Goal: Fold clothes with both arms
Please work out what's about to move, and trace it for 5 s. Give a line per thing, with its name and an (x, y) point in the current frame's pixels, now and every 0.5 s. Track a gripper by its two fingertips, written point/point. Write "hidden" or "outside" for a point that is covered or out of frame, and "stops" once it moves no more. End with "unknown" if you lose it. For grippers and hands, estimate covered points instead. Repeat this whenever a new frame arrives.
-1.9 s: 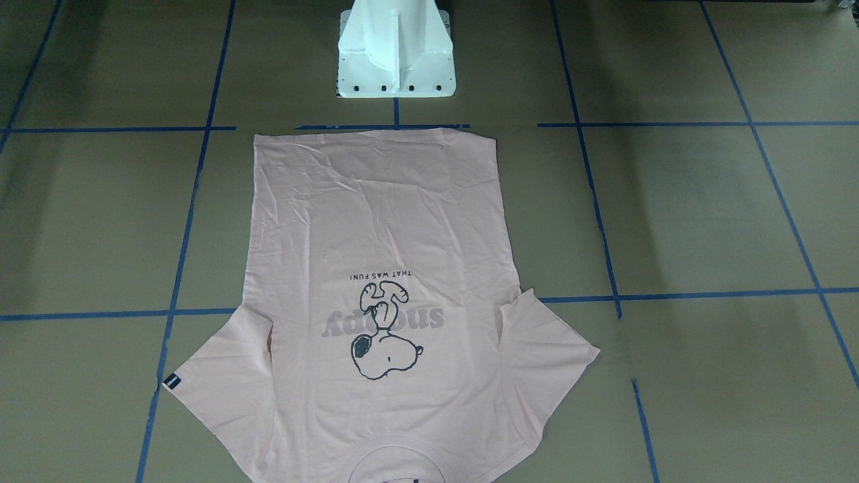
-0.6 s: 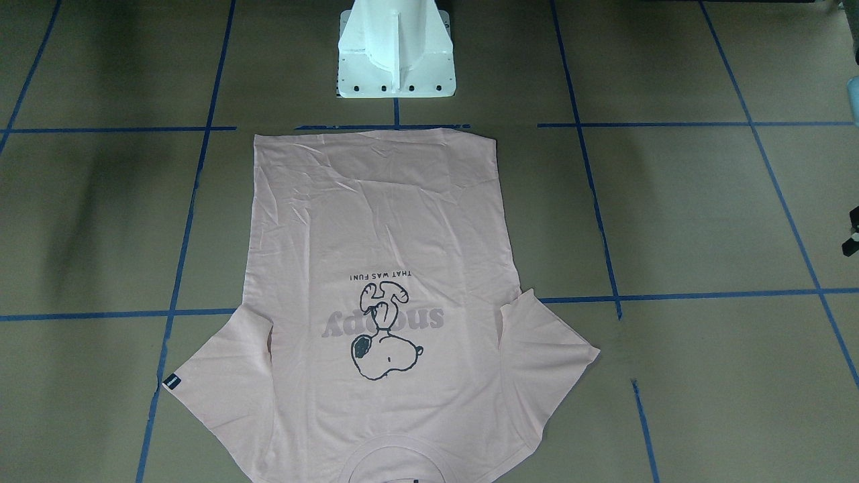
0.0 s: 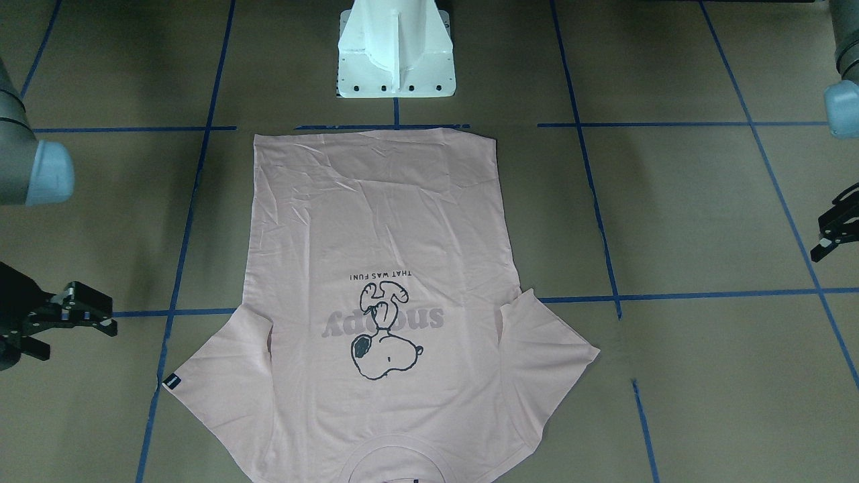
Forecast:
robot's left gripper: outside/(815, 260) (842, 288)/(783, 265) (830, 283)/(773, 259) (828, 279)/(771, 255) (828, 278)/(771, 255) (828, 278)/(771, 255) (828, 278)/(772, 255) (828, 277)/(772, 254) (828, 277)/(772, 254) (818, 280)/(763, 259) (701, 303)/(648, 297)
robot's right gripper: (112, 333)/(49, 356) (175, 344)/(118, 353) (186, 383)/(130, 391) (194, 382)/(141, 390) (193, 382)/(152, 389) (175, 386)/(173, 387) (197, 385)/(195, 385) (278, 373)/(277, 373) (336, 373)/(331, 375) (365, 358)/(316, 373) (348, 314)/(287, 313)

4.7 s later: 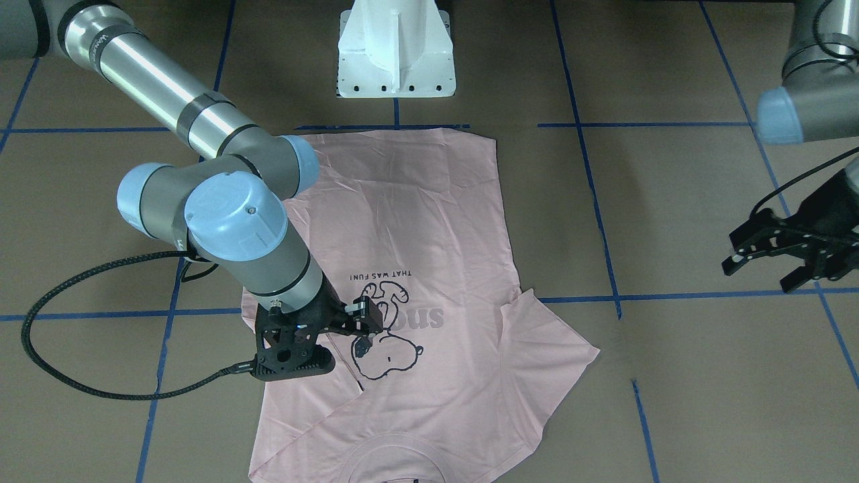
robot's left gripper: (779, 289)/(723, 273) (665, 318)/(615, 315) (625, 340)/(578, 341) (615, 350)/(574, 351) (602, 357)/(582, 358) (584, 357)/(583, 357) (508, 341)/(507, 341) (452, 358)/(452, 358) (446, 349)/(420, 352) (479, 303)/(430, 304) (531, 236)/(481, 234)
robot's right gripper: (369, 342)/(311, 350) (329, 302)/(266, 298) (283, 289)/(218, 287) (262, 289)/(198, 290) (260, 291)/(196, 293) (259, 292)/(196, 293) (259, 291)/(196, 293) (258, 284)/(195, 287) (256, 283)/(193, 285) (232, 249)/(172, 252) (208, 190)/(155, 191)

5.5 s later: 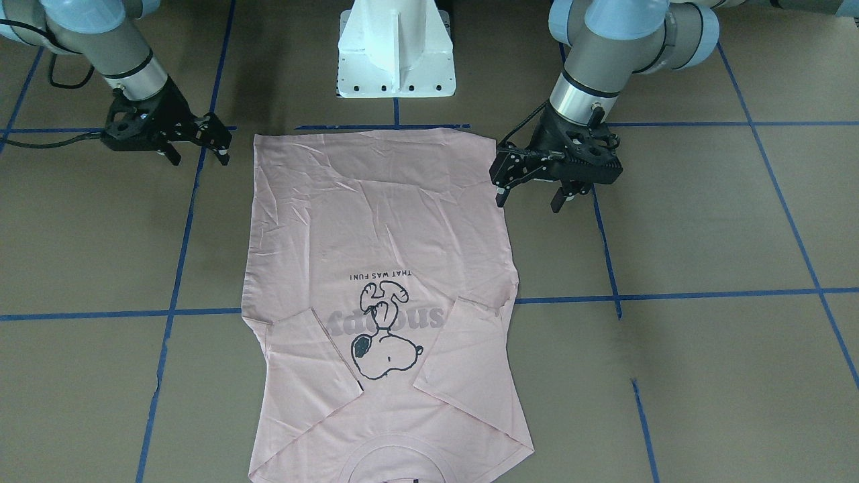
robot's left gripper: (551, 211)/(500, 205) (545, 204)/(493, 197) (542, 204)/(491, 196) (543, 204)/(492, 196) (543, 204)/(492, 196) (543, 204)/(492, 196) (543, 204)/(492, 196) (518, 176)/(473, 181) (494, 138)/(457, 153) (498, 131)/(463, 147) (497, 129)/(462, 144)
robot's right gripper: (226, 163)/(181, 164) (261, 147)/(218, 148) (278, 142)/(237, 144) (284, 142)/(244, 143) (282, 144)/(255, 145) (274, 145)/(263, 146) (270, 145)/(269, 145) (273, 142)/(272, 142) (272, 144)/(271, 144) (277, 143)/(276, 144) (280, 143)/(279, 143)

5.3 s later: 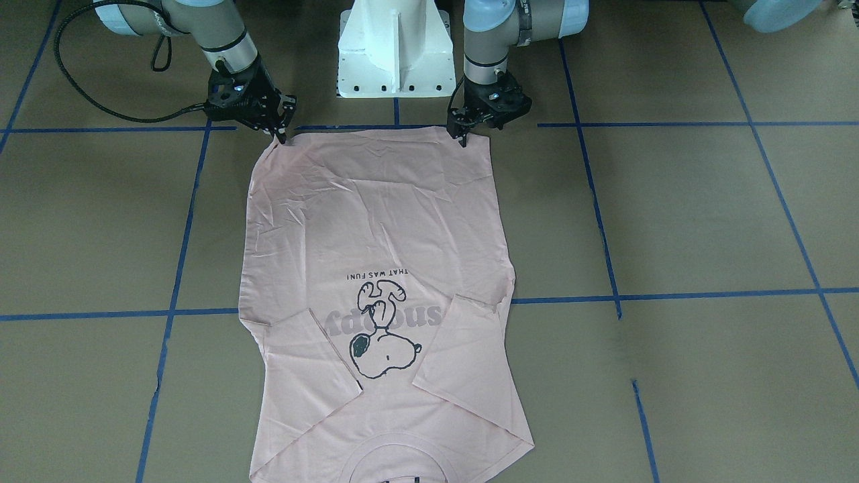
pink Snoopy T-shirt: (383, 317) (383, 317) (383, 316) (387, 300) (390, 284) (393, 276) (395, 274) (397, 282) (400, 308) (401, 314) (402, 319)
robot's left gripper: (497, 130)/(462, 145) (489, 134)/(464, 145) (474, 139)/(474, 139) (473, 129)/(473, 129) (489, 114)/(489, 114) (497, 70)/(496, 70) (498, 75)/(497, 75) (523, 139)/(523, 139) (538, 219)/(537, 219) (554, 299)/(554, 299) (553, 326)/(553, 326)
robot's right gripper: (283, 142)/(282, 142) (285, 142)/(283, 142) (284, 142)/(283, 142) (283, 139)/(282, 139) (280, 111)/(279, 111) (276, 73)/(275, 73) (290, 88)/(289, 89) (279, 154)/(277, 155) (274, 242)/(272, 242) (275, 325)/(274, 325) (286, 401)/(284, 401)

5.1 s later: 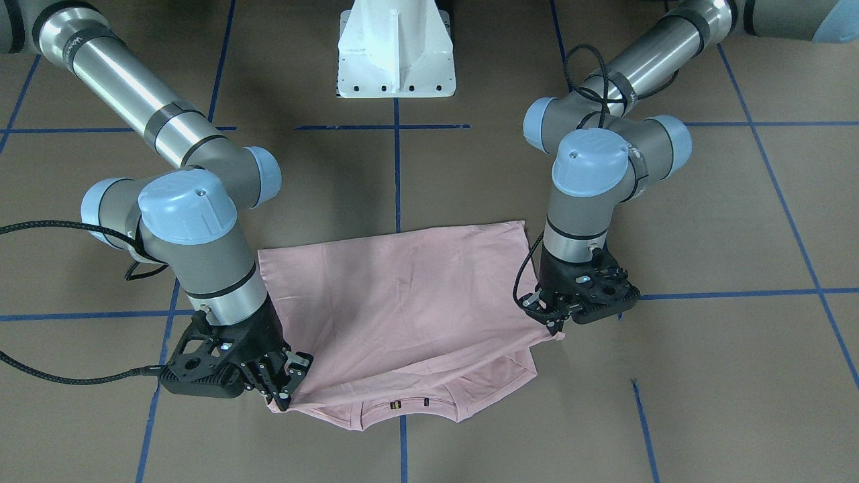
pink Snoopy T-shirt: (403, 321) (403, 321) (403, 321) (403, 321) (403, 321) (404, 323) (404, 325) (404, 325) (404, 325) (396, 318) (376, 302)
robot's left gripper: (553, 331)/(553, 331) (553, 344)/(552, 345) (547, 345)/(547, 345) (553, 345)/(552, 346) (556, 344)/(547, 347) (575, 332)/(529, 347) (572, 317)/(523, 331) (566, 307)/(516, 319) (560, 302)/(510, 313) (558, 299)/(507, 310) (553, 290)/(502, 301)
robot's right gripper: (286, 406)/(285, 406) (280, 410)/(279, 410) (289, 394)/(288, 394) (277, 390)/(275, 390) (276, 391)/(274, 391) (286, 378)/(245, 382) (296, 314)/(244, 316) (298, 271)/(250, 268) (289, 265)/(246, 261) (292, 259)/(254, 256) (278, 257)/(271, 256)

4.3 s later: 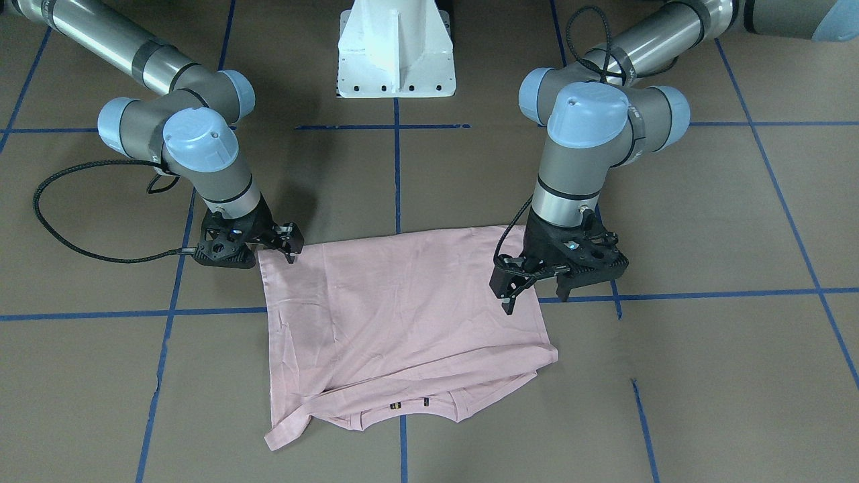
pink Snoopy T-shirt: (404, 325) (385, 309) (365, 293) (346, 277) (307, 218) (301, 209) stops
robot's left gripper: (559, 300)/(508, 311) (555, 293)/(504, 304) (551, 289)/(500, 299) (544, 285)/(494, 295) (528, 271)/(479, 281) (490, 231)/(444, 241) (458, 184)/(422, 203) (448, 169)/(416, 188) (448, 175)/(419, 192) (437, 183)/(427, 189) (434, 189)/(433, 189)
robot's right gripper: (292, 261)/(250, 258) (289, 257)/(260, 255) (272, 253)/(271, 253) (240, 188)/(239, 188) (237, 88)/(235, 88) (278, 66)/(244, 65) (292, 88)/(251, 87) (298, 96)/(258, 97) stops

